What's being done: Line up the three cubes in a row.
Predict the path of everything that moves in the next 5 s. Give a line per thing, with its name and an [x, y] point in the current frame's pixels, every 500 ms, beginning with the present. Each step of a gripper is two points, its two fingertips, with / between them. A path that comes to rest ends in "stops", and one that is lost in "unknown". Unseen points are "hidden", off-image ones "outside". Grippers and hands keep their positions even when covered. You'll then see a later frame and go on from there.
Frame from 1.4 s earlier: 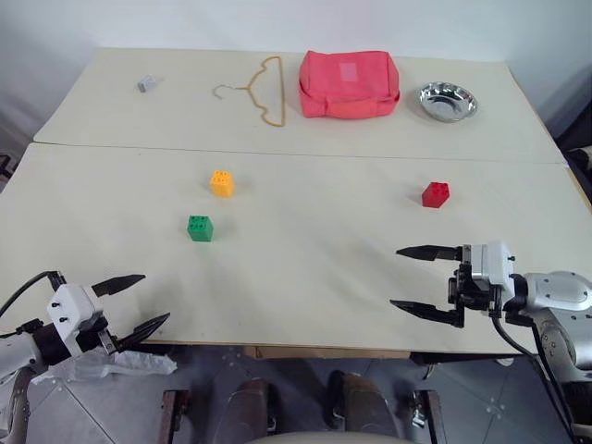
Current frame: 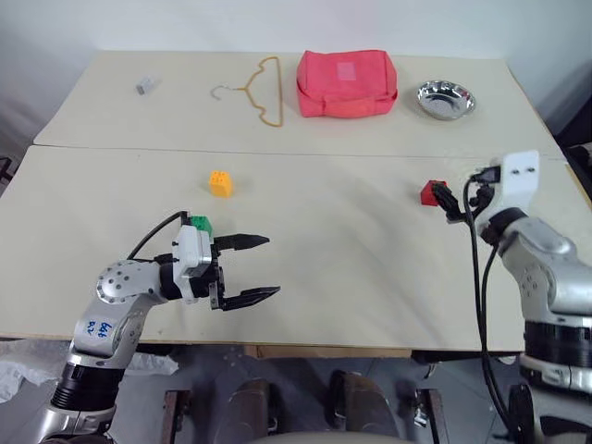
red toy block: [434, 193] [433, 193] [378, 195] [350, 237] [347, 253] [348, 257] [352, 258] stops
green toy block: [200, 228] [198, 228] [196, 229] [197, 229] [196, 229] [197, 229] [202, 227] [205, 226] [210, 223] [266, 251] [297, 256]
left gripper: [270, 241]/[280, 289] [268, 241]/[280, 289] [253, 243]/[265, 292] [233, 252]/[247, 300] [215, 251]/[233, 295] [155, 265]/[186, 295] [132, 246]/[175, 259] [173, 224]/[215, 226] [196, 223]/[224, 221] [265, 241]/[273, 260] [299, 244]/[301, 265]
right gripper: [465, 181]/[432, 184] [448, 185]/[424, 190] [384, 183]/[372, 200] [350, 224]/[349, 245] [353, 230]/[356, 265] [368, 226]/[369, 271] [382, 226]/[376, 273] [380, 232]/[372, 279] [376, 234]/[369, 280] [419, 227]/[408, 273] [424, 240]/[411, 286]

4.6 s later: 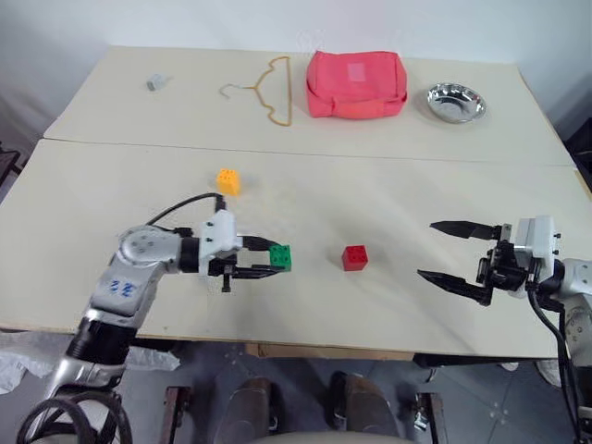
green toy block: [280, 258] [302, 255] [302, 256] [302, 256] [300, 256] [301, 256] [300, 256] [300, 256] [298, 256] stops
yellow toy block: [228, 181] [230, 180] [230, 180] [230, 180] [227, 181] [228, 181] [231, 196] [246, 240] [251, 250] stops
left gripper: [281, 246]/[286, 269] [303, 243]/[305, 264] [232, 251]/[251, 267] [142, 260]/[181, 269] [164, 183]/[204, 193] [204, 180]/[232, 186] [226, 188]/[237, 197] [244, 228]/[247, 246] [252, 237]/[251, 258] [221, 238]/[220, 271] [180, 241]/[182, 288]
right gripper: [429, 226]/[417, 271] [423, 244]/[409, 290] [405, 234]/[392, 281] [385, 221]/[372, 271] [378, 217]/[366, 266] [379, 221]/[366, 268] [384, 223]/[368, 270] [390, 227]/[373, 273] [392, 233]/[377, 278] [394, 234]/[384, 281] [398, 232]/[395, 283]

